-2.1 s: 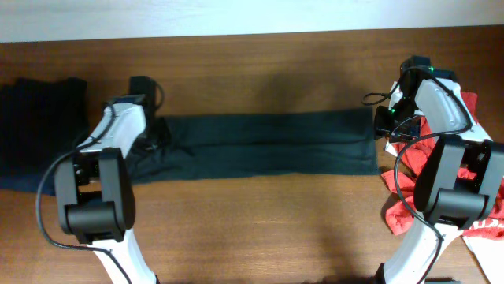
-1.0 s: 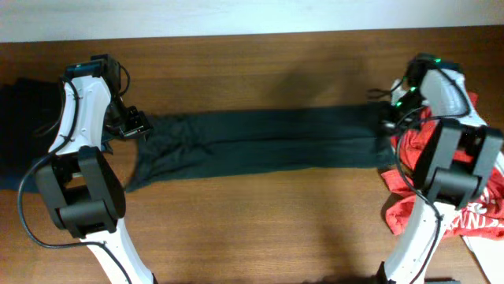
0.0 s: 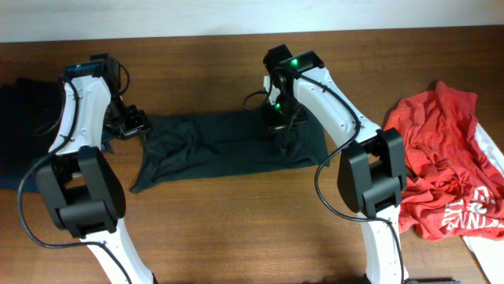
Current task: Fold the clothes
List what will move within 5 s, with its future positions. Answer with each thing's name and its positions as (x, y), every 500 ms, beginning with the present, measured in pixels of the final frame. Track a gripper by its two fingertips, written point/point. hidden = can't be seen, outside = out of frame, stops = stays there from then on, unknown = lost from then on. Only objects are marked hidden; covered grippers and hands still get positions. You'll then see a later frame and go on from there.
dark green garment: (231, 145) (233, 144) (234, 144) (231, 144) (228, 144) (228, 143) (229, 143) (234, 147) (239, 148) (258, 147) (281, 145)
robot's left gripper: (116, 152)/(146, 139) (116, 150)/(152, 139) (162, 153)/(164, 152) (159, 113)/(159, 113) (226, 132)/(226, 132) (244, 110)/(262, 114) (185, 116)/(203, 113) (187, 119)/(205, 117) (187, 119)/(205, 116) (187, 119)/(206, 116) (211, 122)/(230, 120)
robot's right gripper: (274, 133)/(275, 133) (306, 126)/(322, 125) (320, 124)/(338, 124) (344, 121)/(363, 122) (344, 122)/(364, 123) (341, 121)/(363, 122) (239, 143)/(256, 136) (262, 164)/(263, 164) (250, 173)/(269, 162) (322, 146)/(330, 146) (294, 136)/(298, 134)

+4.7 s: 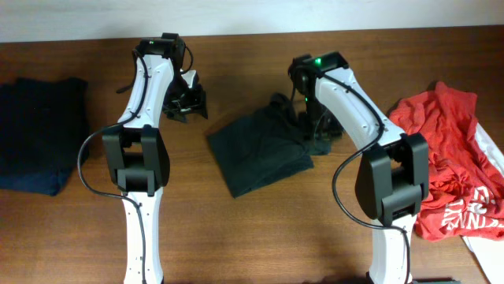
dark green garment: (266, 146) (291, 145) (293, 146) (286, 151) (286, 151) (287, 150) (284, 148) (266, 140) (214, 126) (135, 121) (55, 116)
robot's left gripper: (189, 120)/(208, 116) (211, 122)/(230, 120) (224, 98)/(242, 99) (224, 143)/(235, 145) (208, 119)/(224, 120) (207, 121)/(223, 122) (218, 115)/(240, 114) (254, 120)/(271, 119) (139, 81)/(139, 81) (7, 78)/(7, 77) outside
robot's right gripper: (316, 144)/(331, 143) (334, 140)/(343, 141) (340, 160)/(358, 163) (318, 128)/(334, 130) (306, 159)/(322, 164) (330, 188)/(337, 189) (307, 141)/(318, 140) (336, 141)/(350, 143) (372, 127)/(385, 131) stops

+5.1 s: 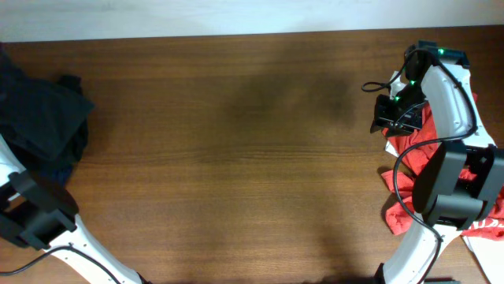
dark green garment: (39, 115) (42, 121) (45, 127) stops
robot's left gripper: outside (14, 102)/(45, 90) (138, 122)/(175, 117) (128, 168)/(173, 166) (116, 188)/(165, 186) (117, 189)/(165, 188) (116, 189)/(165, 188) (116, 189)/(165, 188) (130, 186)/(174, 186) (134, 179)/(177, 182) (134, 179)/(177, 182)
robot's right gripper: (372, 131)/(386, 135) (365, 130)/(388, 137) (359, 156)/(390, 163) (369, 187)/(413, 191) (374, 192)/(419, 195) (356, 175)/(400, 166) (353, 173)/(395, 170) stops

